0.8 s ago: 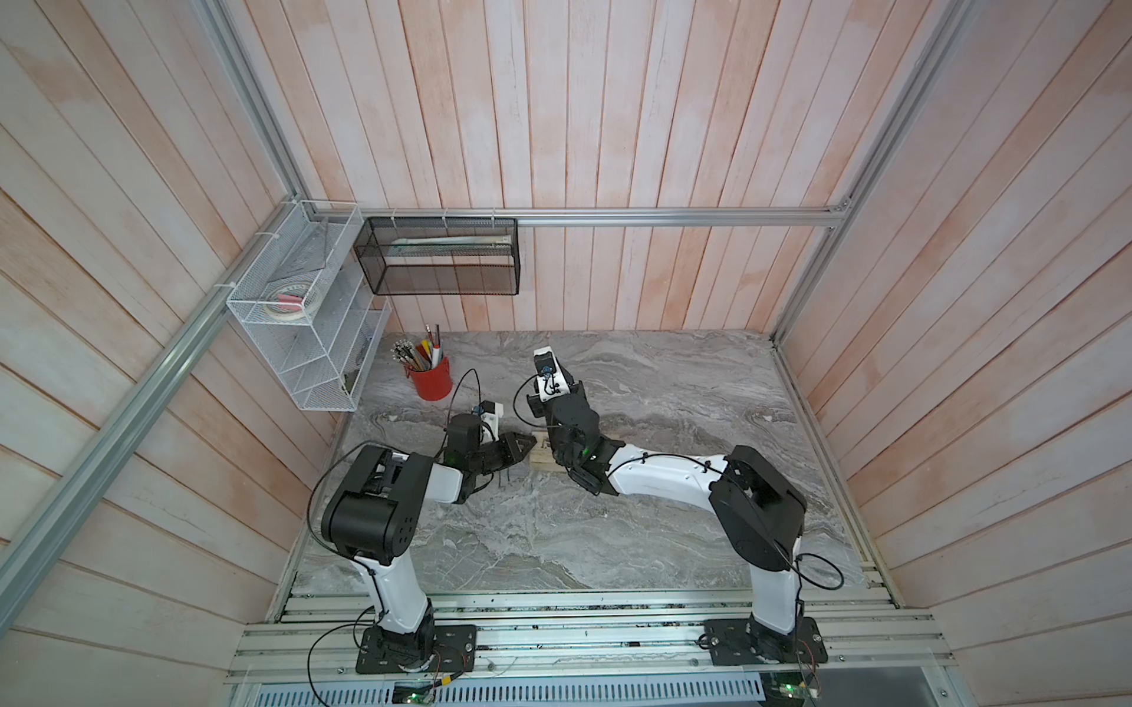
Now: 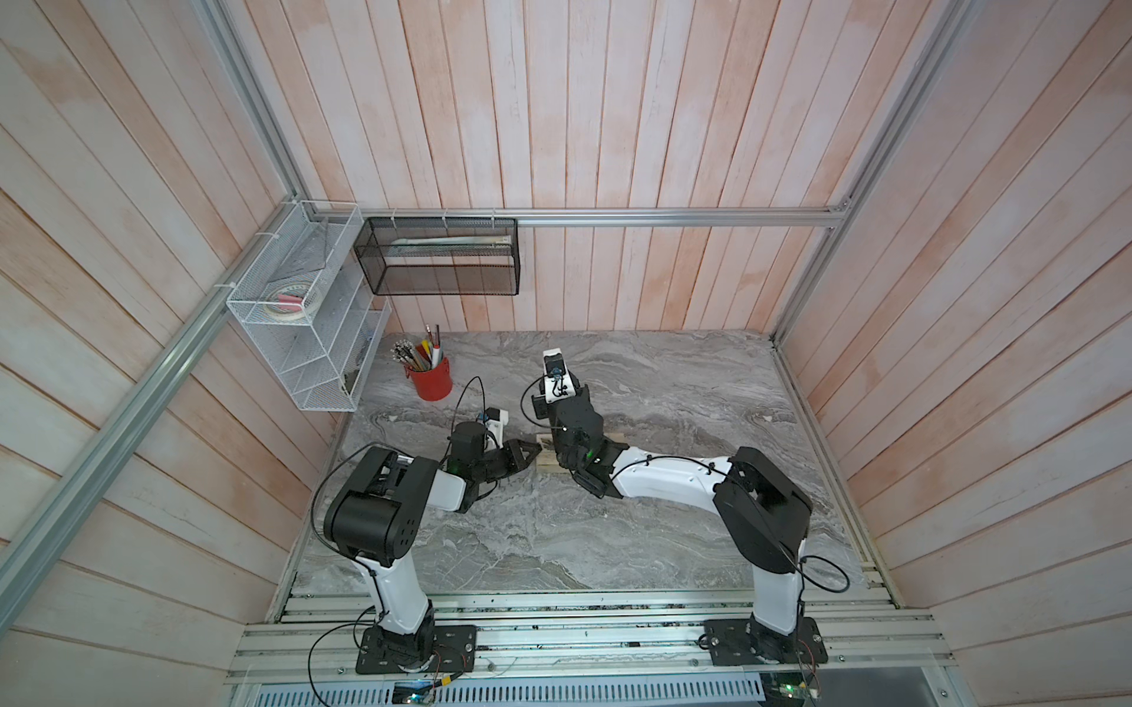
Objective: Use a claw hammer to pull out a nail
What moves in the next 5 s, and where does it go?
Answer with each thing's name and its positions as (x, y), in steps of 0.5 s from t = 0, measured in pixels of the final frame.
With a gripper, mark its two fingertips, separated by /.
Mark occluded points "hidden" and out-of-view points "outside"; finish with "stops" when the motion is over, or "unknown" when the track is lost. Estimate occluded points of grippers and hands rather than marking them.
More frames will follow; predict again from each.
claw hammer with orange and black handle: hidden (575, 412) (580, 410) (585, 410) (590, 411) (596, 412) (600, 413) stops
robot's left gripper: (536, 451)/(541, 448) (539, 455)/(545, 453) (539, 456)/(545, 454) (540, 457)/(546, 455) (540, 458)/(546, 456) (540, 458)/(546, 456) (540, 458)/(546, 456) (540, 458)/(546, 456) (538, 462)/(544, 462) (559, 450)/(570, 457) (571, 460)/(578, 467)
robot's right gripper: (547, 364)/(558, 362) (577, 362)/(588, 362) (584, 361)/(595, 362) (592, 361)/(603, 362) (601, 362)/(611, 363) (609, 361)/(619, 363) (618, 363)/(627, 366) (629, 370)/(638, 373) (621, 358)/(630, 360) (609, 356)/(619, 357) (609, 357)/(619, 358)

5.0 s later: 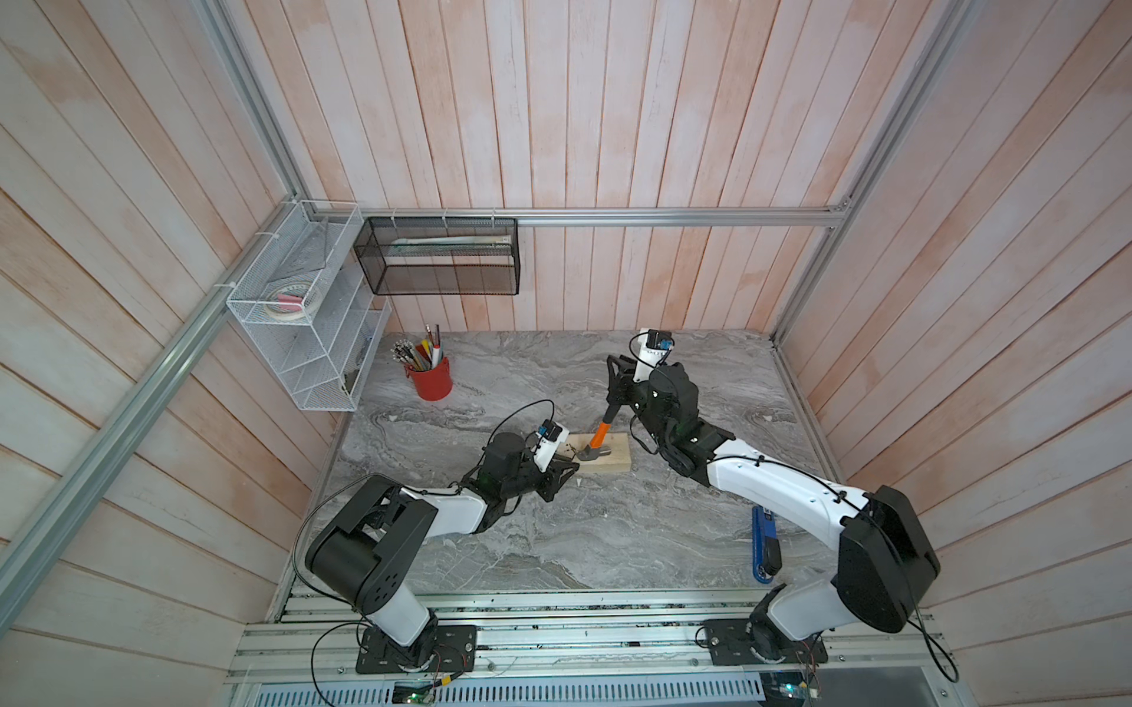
claw hammer with orange and black handle: (607, 417) (610, 422) (633, 438) (653, 454) stops
small metal nail: (571, 451) (577, 458) hidden hidden hidden hidden hidden (508, 470) stops
robot's left gripper: (571, 461)/(578, 467) (579, 468)/(579, 469) (567, 458)/(567, 459) (538, 463)/(538, 463) (525, 472)/(528, 471) (519, 466)/(529, 463) (509, 455)/(523, 450) (503, 452)/(520, 446) (488, 447)/(520, 435) (422, 419)/(466, 412) (410, 435)/(453, 431)
robot's right gripper: (609, 357)/(619, 358) (610, 364)/(620, 364) (615, 381)/(625, 378) (636, 397)/(646, 395) (633, 393)/(642, 392) (629, 395)/(638, 395) (627, 407)/(636, 407) (625, 410)/(638, 410) (624, 407)/(654, 407) (706, 395)/(753, 402) (726, 431)/(771, 439)

